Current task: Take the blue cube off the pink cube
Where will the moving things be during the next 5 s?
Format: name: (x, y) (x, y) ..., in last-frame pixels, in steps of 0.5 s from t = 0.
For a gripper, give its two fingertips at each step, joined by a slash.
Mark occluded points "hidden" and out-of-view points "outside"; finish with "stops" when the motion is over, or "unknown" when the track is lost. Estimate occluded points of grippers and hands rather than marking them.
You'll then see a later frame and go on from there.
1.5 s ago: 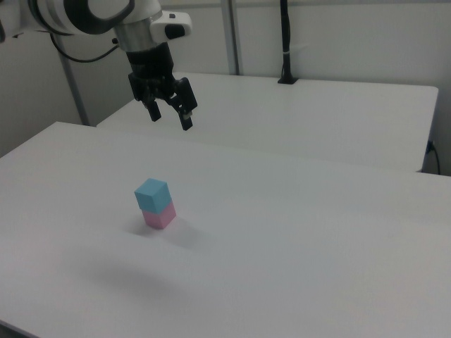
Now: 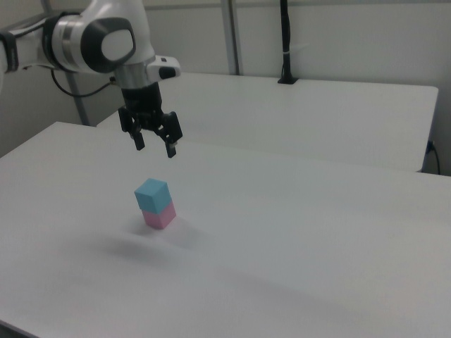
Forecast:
blue cube: (153, 196) (153, 196) (153, 196) (153, 196) (154, 194) (155, 193) (170, 208) (192, 233) (215, 257) (218, 261) (219, 262)
gripper: (172, 156)/(144, 149) (165, 177)/(138, 170) (163, 185)/(137, 177) (165, 186)/(138, 179) (168, 192)/(146, 188) (163, 191)/(149, 188) (178, 181)/(163, 178) (221, 201)/(203, 198) (229, 248)/(211, 246) (243, 253)/(208, 250) (223, 203)/(190, 193)

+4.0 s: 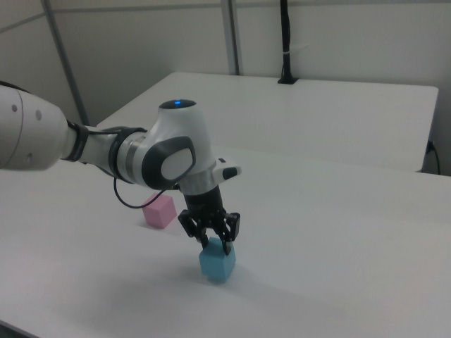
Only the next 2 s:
gripper: (229, 252)/(210, 250) (243, 253)/(209, 249) (219, 196)/(187, 186) (176, 150)/(151, 137) (187, 139)/(159, 129)

